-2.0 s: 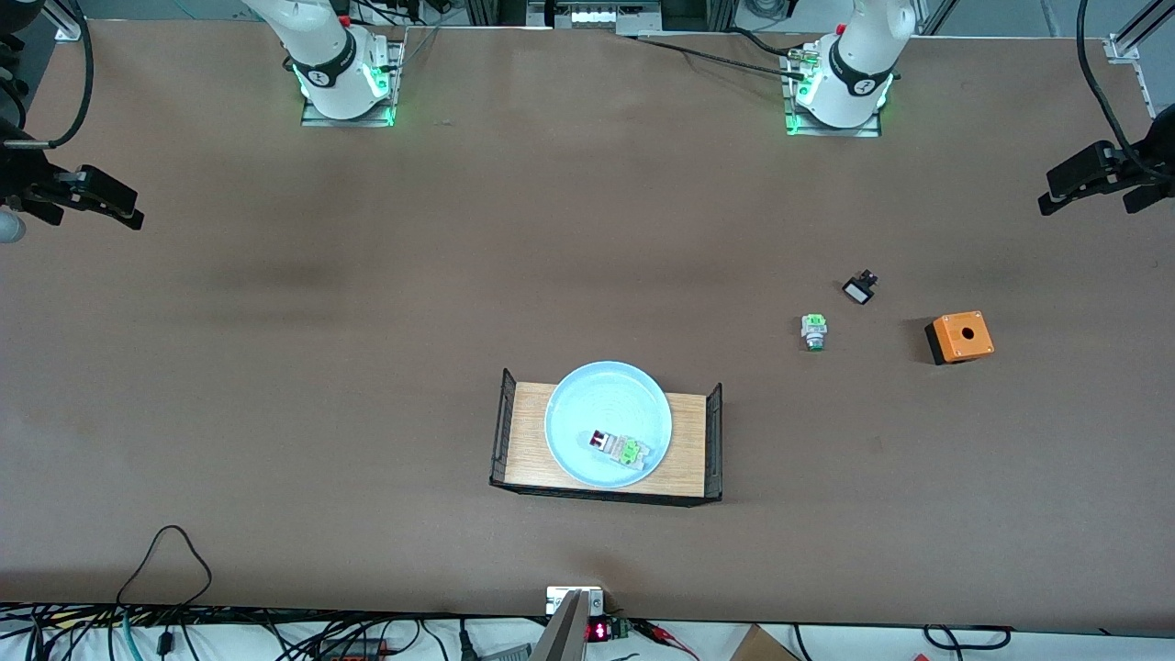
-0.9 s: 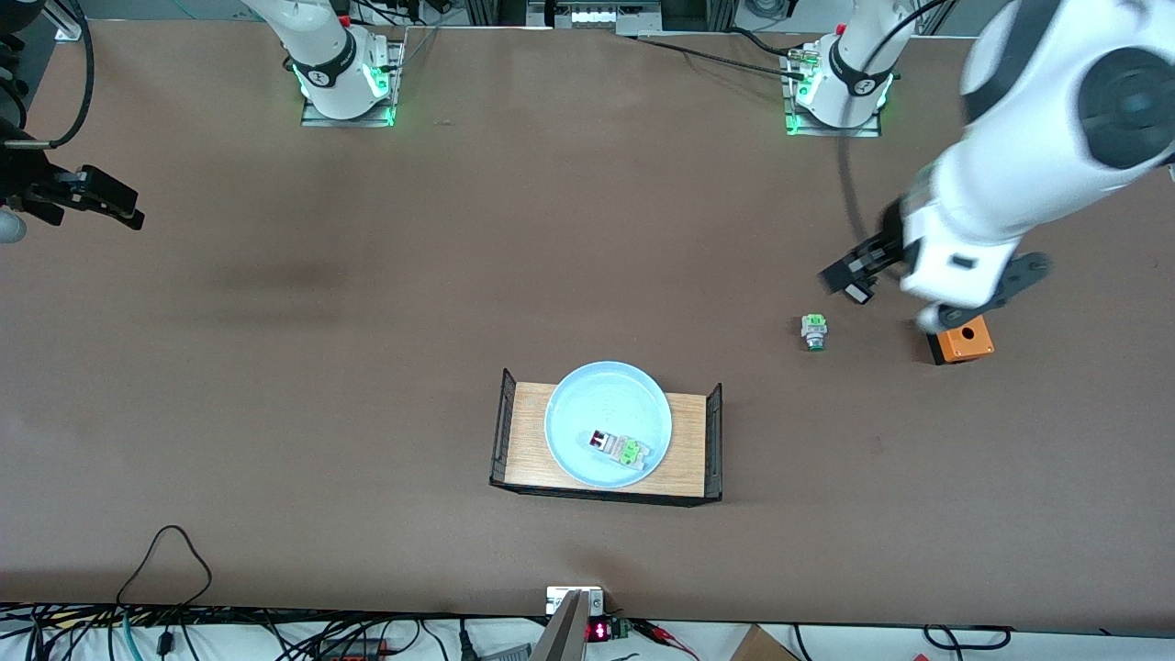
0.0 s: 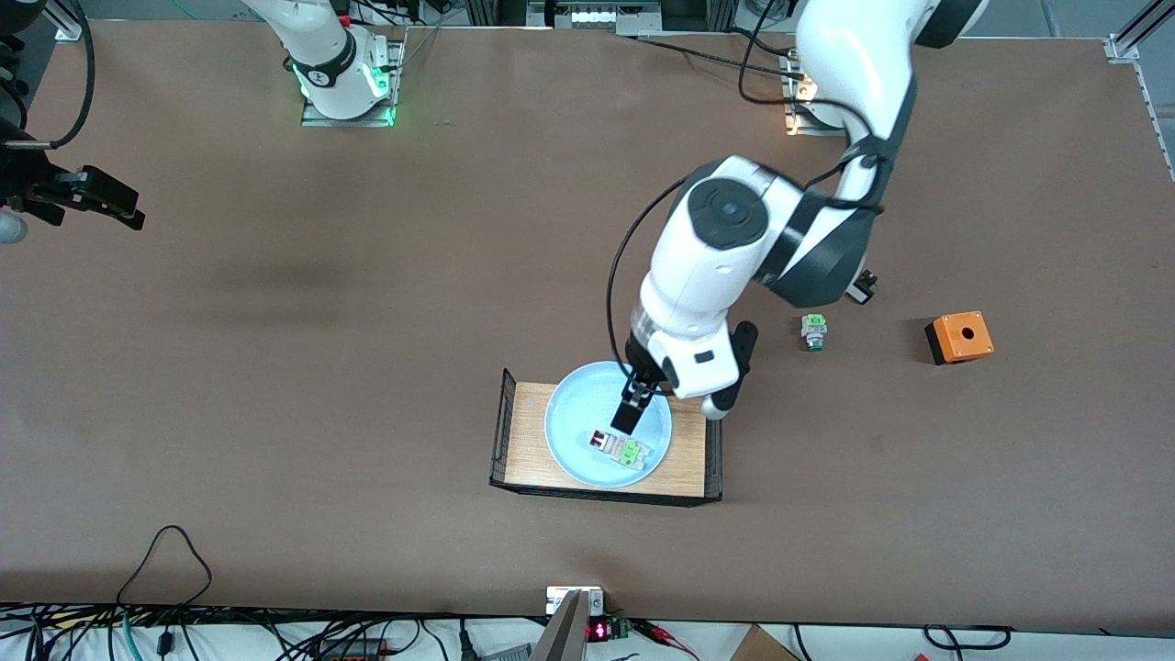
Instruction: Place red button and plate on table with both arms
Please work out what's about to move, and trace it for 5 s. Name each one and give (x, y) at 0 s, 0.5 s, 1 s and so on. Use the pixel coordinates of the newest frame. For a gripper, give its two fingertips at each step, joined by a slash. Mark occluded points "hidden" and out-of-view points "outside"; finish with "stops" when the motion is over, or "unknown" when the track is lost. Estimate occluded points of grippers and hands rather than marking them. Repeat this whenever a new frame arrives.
red button switch: (619, 448) (619, 448) (619, 448) (619, 448) (621, 441) (629, 423) (648, 396) (712, 350) (829, 369) (864, 380) (872, 387)
robot's left gripper: (622, 424)/(645, 372) (621, 452)/(644, 403) (612, 461)/(636, 413) (617, 466)/(638, 423) (618, 461)/(631, 434) (622, 454)/(633, 432) (637, 415)/(651, 391) (710, 357)/(732, 336) (826, 373)/(852, 358) (882, 407)/(907, 399) (893, 404)/(917, 402)
robot's right gripper: (63, 219)/(138, 223) (64, 219)/(138, 224) (62, 225)/(136, 230) (62, 229)/(136, 234) (63, 231)/(137, 236) (63, 230)/(137, 236) (64, 232)/(138, 237) (67, 235)/(140, 240) (77, 241)/(143, 247) (125, 234)/(184, 251) (254, 220)/(308, 246)

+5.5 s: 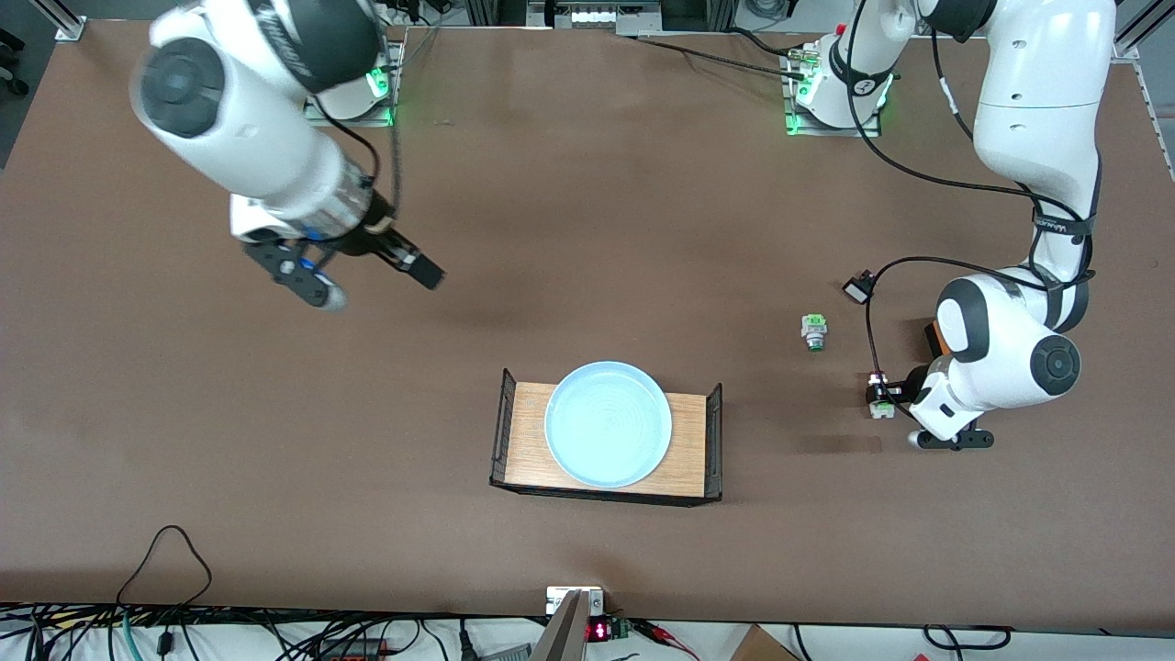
light blue plate: (608, 424) (608, 424) (608, 424) (608, 424) (608, 424) (608, 418) (608, 411) (609, 406) (613, 406) (598, 393) (494, 358)
robot's left gripper: (871, 400)/(894, 399) (878, 404)/(925, 404) (940, 346)/(998, 349) (998, 272)/(1068, 276) (1021, 232)/(1099, 237) (1028, 222)/(1108, 226) (1040, 216)/(1122, 219) (1049, 206)/(1132, 209) stops
robot's right gripper: (386, 246)/(433, 282) (495, 290)/(535, 330) (539, 314)/(573, 356) (545, 332)/(575, 373) (546, 339)/(575, 381) (553, 344)/(580, 383) (567, 354)/(580, 372) (575, 362)/(576, 363) (582, 361)/(583, 362) (563, 343)/(564, 344) (446, 306)/(447, 307)

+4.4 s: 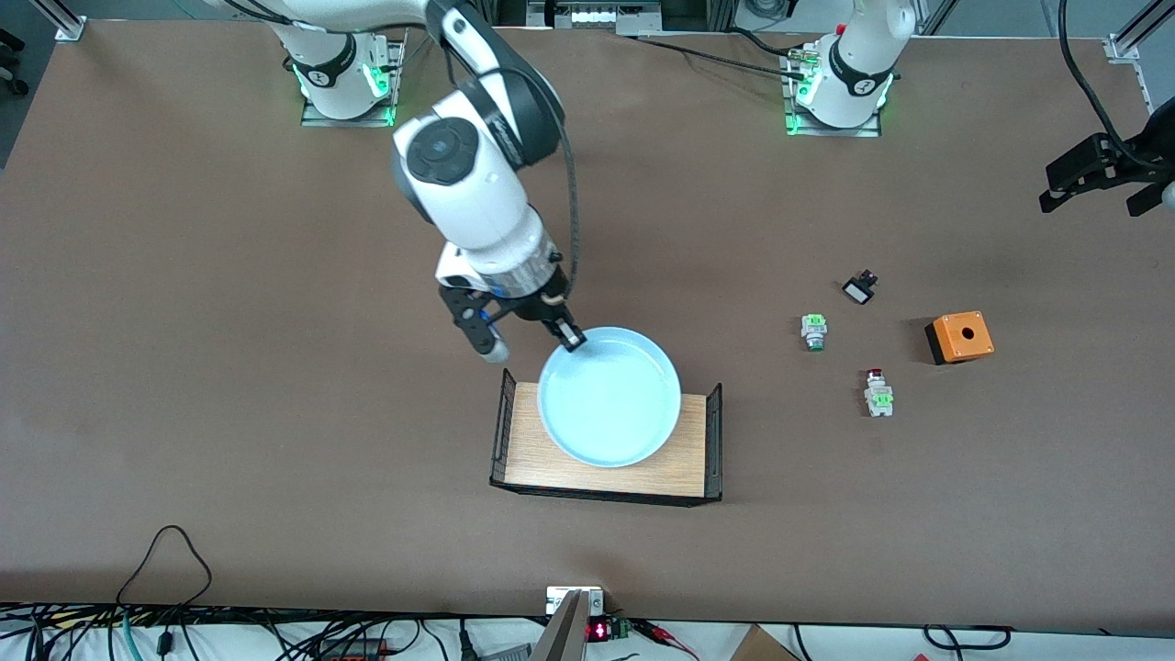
light blue plate: (610, 397) (507, 361) (378, 347) (324, 324) (290, 313) (299, 307) (312, 301) stops
robot's right gripper: (571, 345)/(572, 347) (462, 311)/(463, 312) (325, 310)/(326, 311) (266, 301)/(267, 302) (228, 302)/(229, 302) (247, 301)/(249, 301) (263, 298)/(264, 298) (245, 299)/(272, 299) (196, 305)/(245, 307) (165, 303)/(223, 307) (118, 299)/(182, 304)

